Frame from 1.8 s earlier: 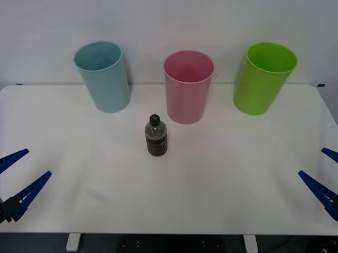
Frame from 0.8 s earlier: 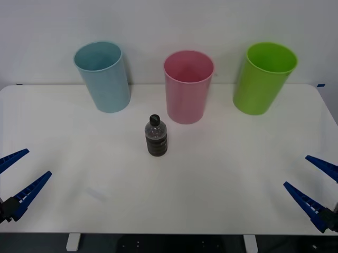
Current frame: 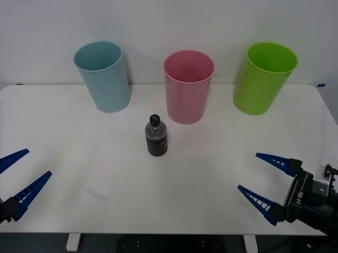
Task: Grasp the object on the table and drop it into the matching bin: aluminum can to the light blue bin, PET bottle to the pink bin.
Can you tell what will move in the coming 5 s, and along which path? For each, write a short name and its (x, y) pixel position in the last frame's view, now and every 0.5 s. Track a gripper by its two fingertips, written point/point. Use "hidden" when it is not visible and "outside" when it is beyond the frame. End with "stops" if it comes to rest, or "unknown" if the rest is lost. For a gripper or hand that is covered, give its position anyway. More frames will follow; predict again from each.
clear PET bottle with black label: (156, 137) (156, 137) (156, 137) (156, 137) (156, 137) (156, 137) (156, 137) (156, 137) (159, 136) (164, 135) (168, 134)
robot's right gripper: (239, 185)/(256, 156) (212, 170)/(232, 145) (198, 166)/(219, 144) (183, 161)/(204, 140) (169, 157)/(191, 138) (157, 153)/(178, 135) (148, 149)/(170, 131) (142, 145)/(164, 127) (145, 142)/(160, 130) (151, 136)/(156, 133) (161, 134)/(166, 131)

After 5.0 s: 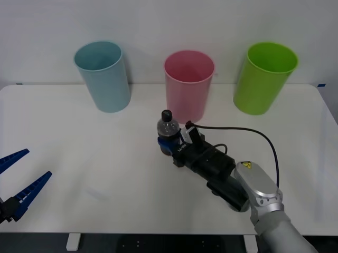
clear PET bottle with black label: (168, 134) (191, 131) (214, 128) (221, 112) (224, 90) (218, 63) (208, 51) (198, 39) (193, 35) (192, 74) hidden
robot's right gripper: (161, 134)/(166, 131) (180, 133)/(185, 129) (203, 130)/(208, 126) (216, 116)/(221, 113) (213, 92)/(218, 88) (206, 65)/(211, 61) (200, 44)/(204, 41) (187, 38)/(192, 36) (183, 38)/(188, 35) (178, 39)/(195, 31) (178, 39)/(202, 27)

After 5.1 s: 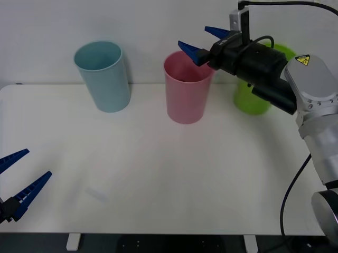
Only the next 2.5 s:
robot's right gripper: (180, 41)/(204, 28) (195, 54)/(219, 38) (215, 82)/(237, 59) (236, 115)/(255, 88) (258, 137)/(279, 111) (274, 150)/(295, 126)

